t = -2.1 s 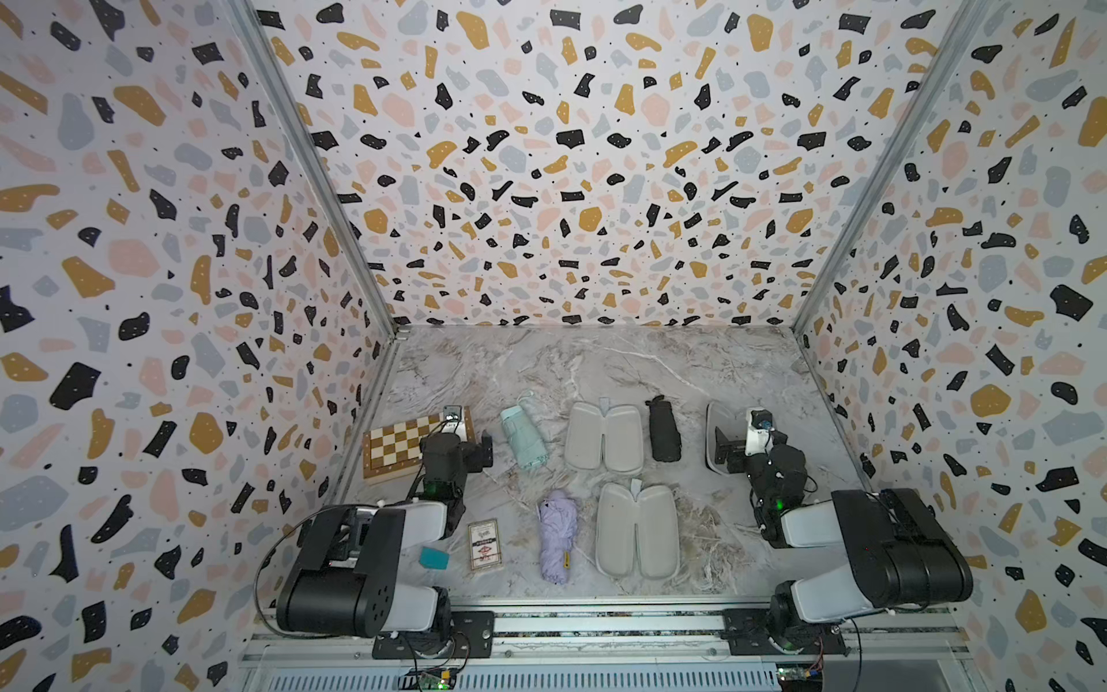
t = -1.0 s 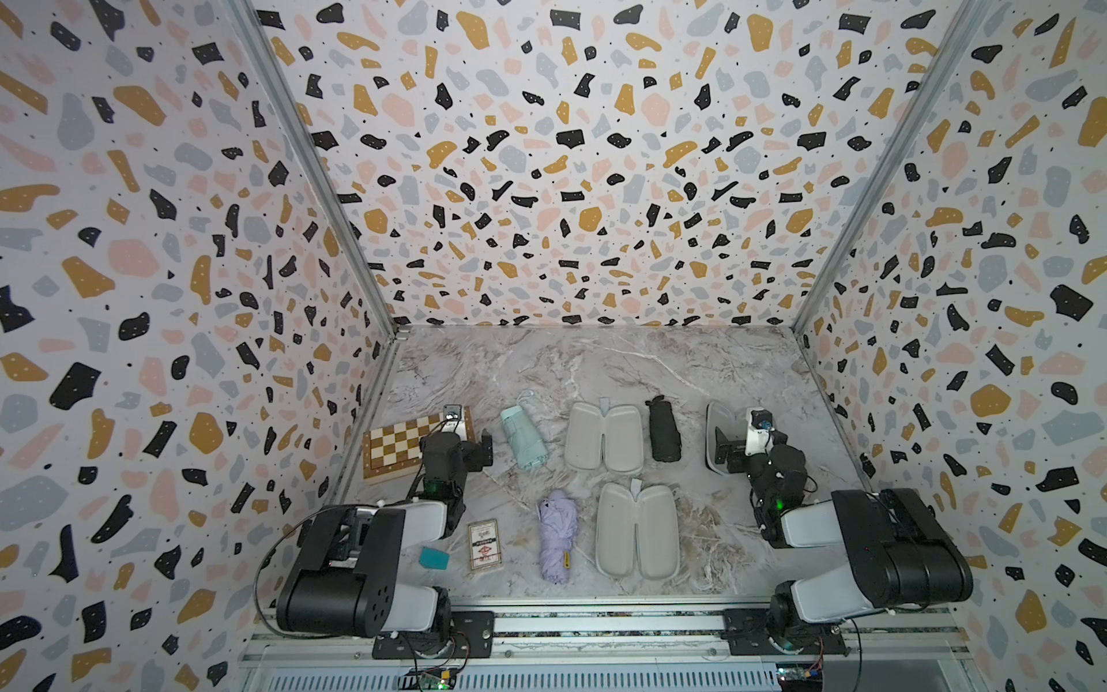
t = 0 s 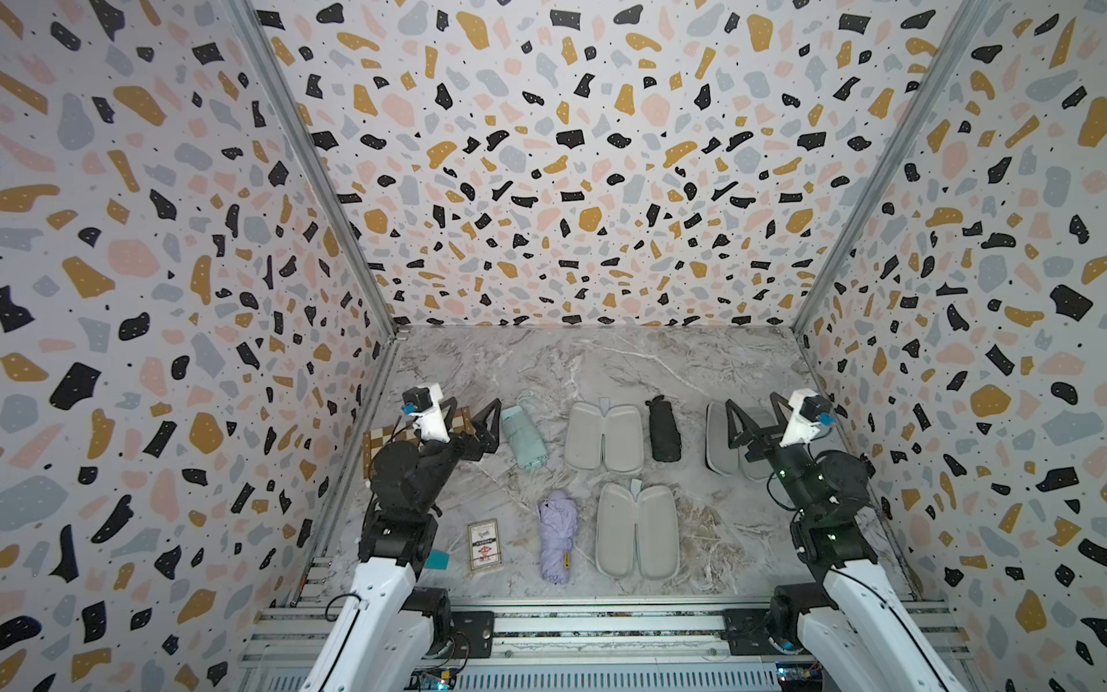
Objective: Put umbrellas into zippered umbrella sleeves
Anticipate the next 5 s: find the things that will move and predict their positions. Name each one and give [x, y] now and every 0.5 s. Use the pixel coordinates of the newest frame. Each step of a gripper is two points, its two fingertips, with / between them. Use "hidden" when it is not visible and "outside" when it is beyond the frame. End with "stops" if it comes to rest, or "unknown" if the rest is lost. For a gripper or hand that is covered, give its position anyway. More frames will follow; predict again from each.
purple folded umbrella: [557, 535] [557, 535] [557, 535] [557, 535] [557, 535] [561, 533] [578, 524] [612, 524] stops
robot's left gripper: [455, 400]/[496, 401] [494, 422]/[517, 419] [513, 483]/[551, 477] [522, 534]/[563, 539] [539, 538]/[572, 543] [552, 535]/[572, 538] [566, 521]/[582, 524] [600, 521]/[615, 525] [601, 520]/[619, 524] [596, 516]/[627, 523] [575, 500]/[605, 509]
robot's right gripper: [727, 401]/[768, 395] [722, 418]/[752, 414] [658, 451]/[691, 442] [665, 471]/[699, 462] [665, 471]/[698, 462] [665, 473]/[698, 463] [667, 471]/[702, 463] [672, 471]/[707, 465] [672, 472]/[707, 466] [672, 473]/[706, 469] [675, 488]/[694, 488]

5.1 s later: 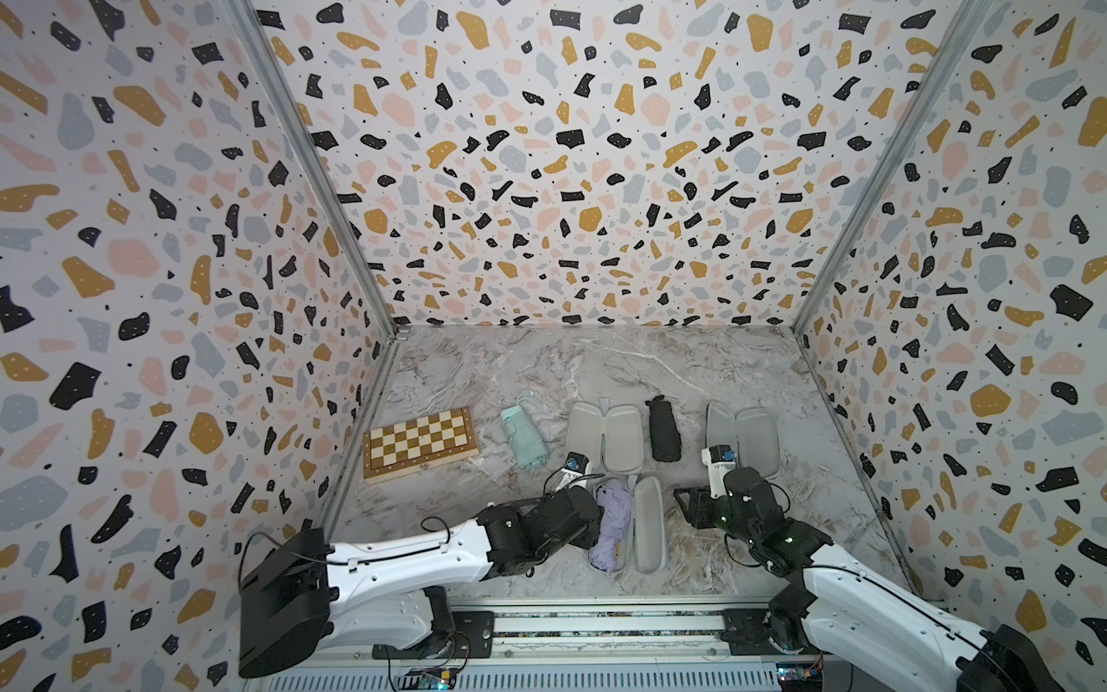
purple zippered sleeve with grey lining: [628, 524] [617, 522] [614, 524] [613, 524] [613, 524] [611, 524] [609, 524] [604, 524] [604, 522] stops
robot's left gripper: [574, 501]/[602, 509] [564, 514]/[580, 518] [571, 498]/[582, 500] [581, 499]/[592, 501] [585, 499]/[596, 501] [560, 493]/[594, 499] [583, 515]/[603, 519] [579, 517]/[589, 518] [584, 517]/[591, 518] [588, 512]/[590, 513] [587, 537]/[588, 538]
robot's right gripper: [675, 492]/[692, 492] [644, 516]/[667, 510] [634, 519]/[657, 511] [625, 517]/[648, 508] [617, 516]/[641, 507] [616, 516]/[640, 507] [615, 522]/[640, 512] [616, 535]/[638, 525] [602, 542]/[618, 534] [597, 539]/[616, 530] [605, 531]/[625, 524]

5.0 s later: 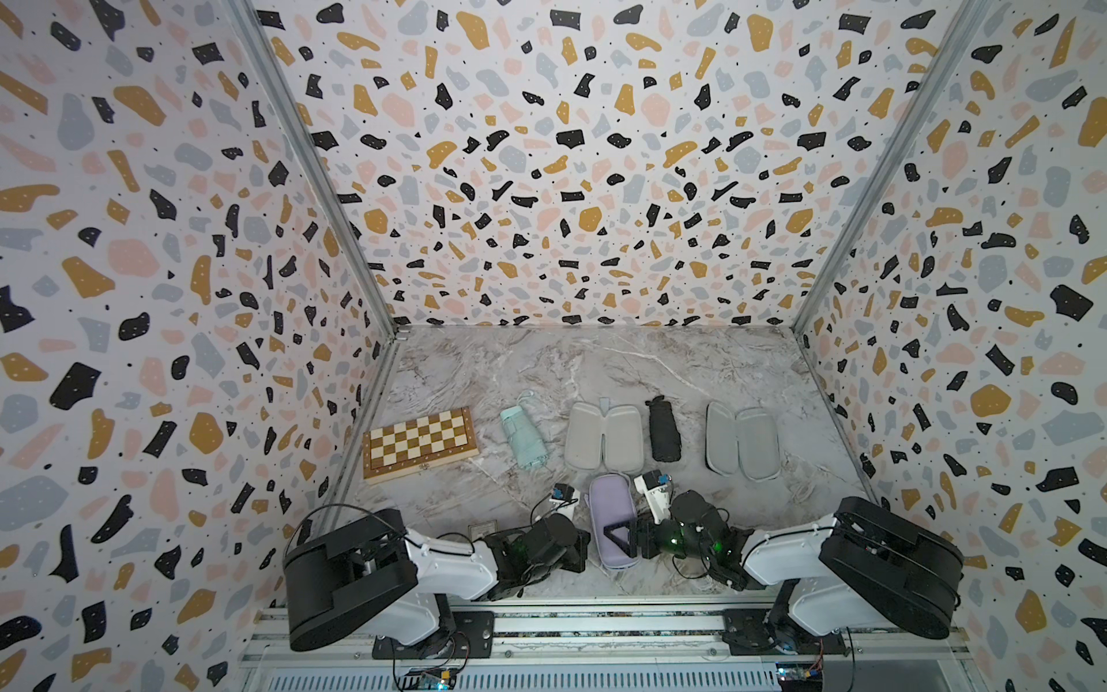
purple zippered sleeve with grey lining: [612, 521] [611, 519] [612, 519] [616, 500] [619, 480] [619, 467] [616, 464] [616, 466] [617, 475] [619, 485] [621, 489]
robot's left gripper: [587, 537]/[588, 538] [596, 534]/[598, 534] [590, 534]/[594, 535] [574, 483]/[608, 496] [585, 444]/[612, 466] [606, 442]/[622, 465] [617, 448]/[623, 458] [619, 452]/[625, 461] [622, 462]/[624, 475] [624, 467]/[627, 478] [629, 474]/[631, 486]
robot's right gripper: [605, 531]/[625, 524] [597, 533]/[614, 527] [602, 533]/[612, 528] [624, 486]/[632, 482] [627, 465]/[632, 453] [611, 489]/[613, 474] [606, 485]/[608, 470] [614, 474]/[621, 449] [660, 455]/[680, 431] [645, 486]/[660, 460] [642, 480]/[651, 464]

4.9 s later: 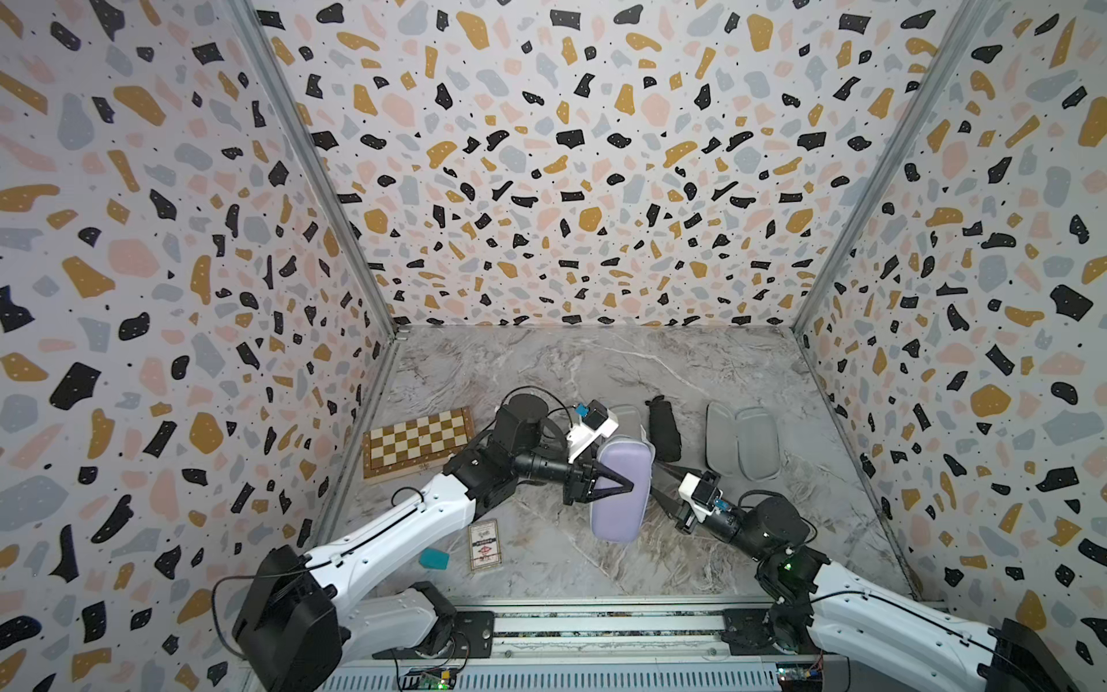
purple zippered sleeve with grey lining: [621, 490] [623, 485] [624, 481] [618, 460] [612, 448] [606, 444] [599, 442] [578, 450] [564, 494] [559, 505] [566, 497]
robot's left gripper: [628, 474]/[631, 486] [630, 473]/[633, 485] [628, 463]/[633, 471] [616, 435]/[625, 440] [607, 426]/[617, 430] [596, 423]/[607, 425] [590, 421]/[600, 422] [570, 433]/[580, 433] [556, 482]/[567, 481] [541, 504]/[567, 501] [536, 516]/[567, 514]
robot's right gripper: [640, 483]/[652, 463] [645, 475]/[646, 473] [644, 484]/[645, 483] [643, 495]/[644, 494] [633, 499]/[634, 498] [618, 498]/[619, 497] [607, 498]/[607, 497] [587, 503]/[587, 502] [579, 545]/[580, 544] [584, 551]/[585, 550] [603, 530]/[603, 529]

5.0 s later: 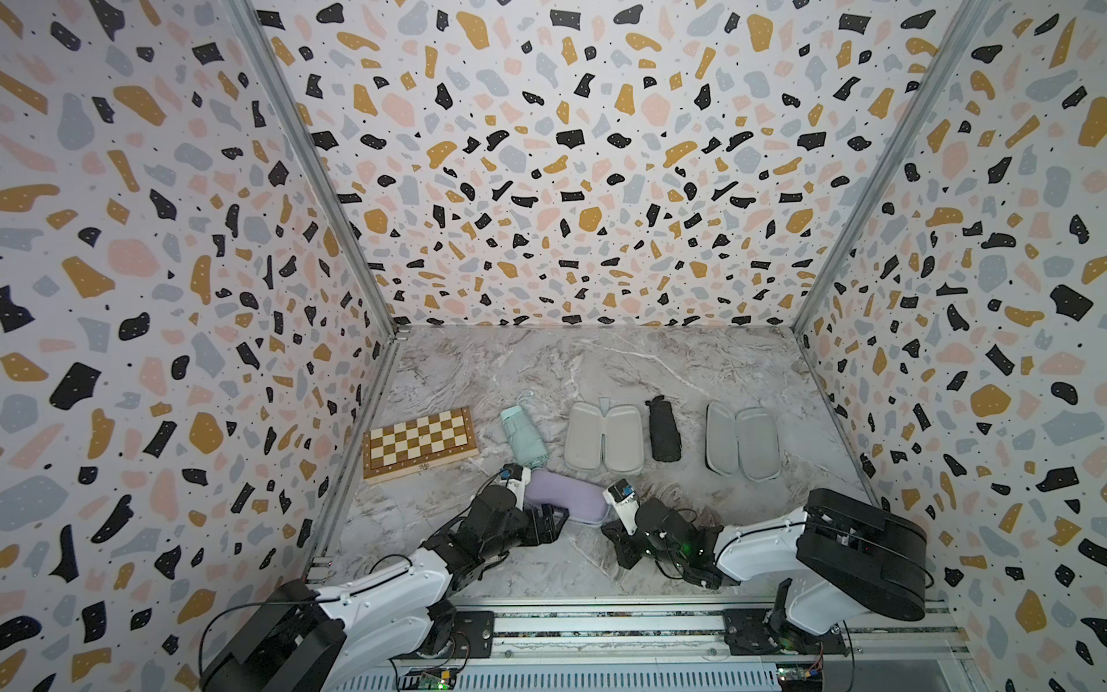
purple zippered sleeve with grey lining: [566, 497] [586, 495] [606, 490] [609, 491] [604, 502] [597, 509] [594, 510] [598, 510] [602, 509] stops
robot's left gripper: [536, 516]/[567, 514] [551, 512]/[580, 516] [567, 474]/[599, 484] [592, 470]/[621, 482] [590, 489]/[620, 502] [579, 481]/[611, 492] [579, 493]/[609, 505] [587, 491]/[612, 503] [593, 490]/[617, 499] [590, 489]/[615, 495] [580, 501]/[608, 510]
robot's right gripper: [603, 530]/[604, 529] [631, 510]/[632, 509] [649, 505]/[649, 504] [653, 504]/[653, 504] [648, 513]/[649, 513] [634, 509]/[635, 508] [638, 509]/[639, 508] [638, 517]/[638, 516] [620, 531]/[621, 530] [607, 538]/[608, 537] [627, 527]/[628, 526]

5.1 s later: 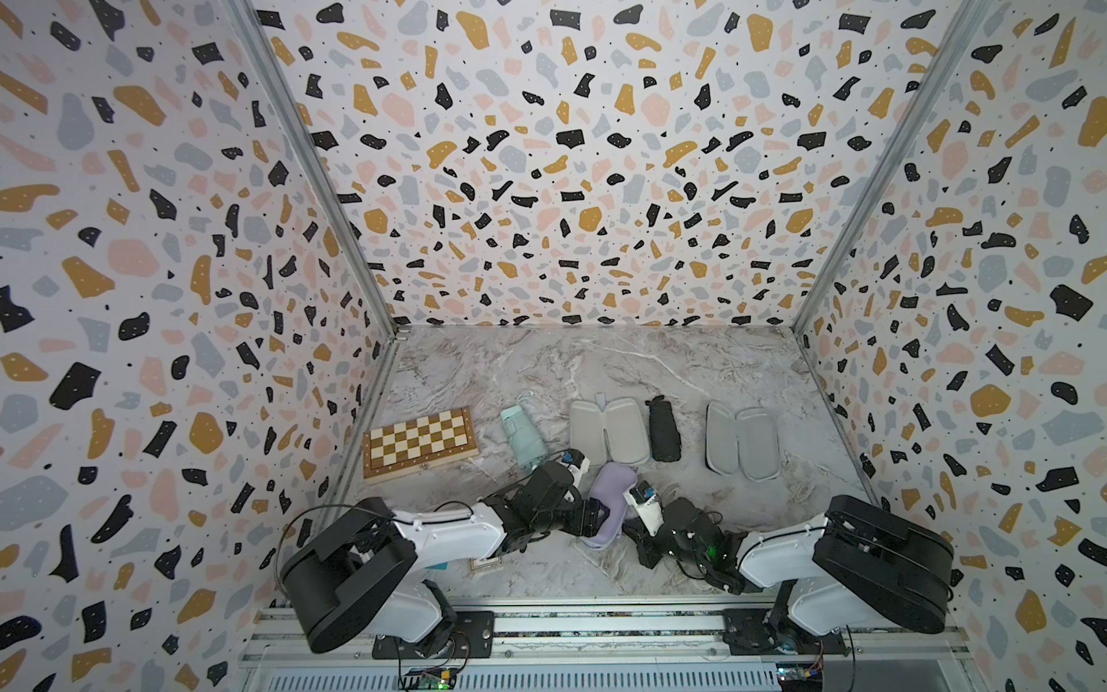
robot's left gripper: [580, 505]/[608, 513] [569, 525]/[599, 534] [582, 479]/[617, 492] [589, 490]/[616, 500] [591, 492]/[617, 500] [591, 494]/[616, 502] [604, 492]/[622, 500] [585, 484]/[619, 503] [581, 518]/[617, 545] [591, 523]/[629, 554] [590, 524]/[628, 556]

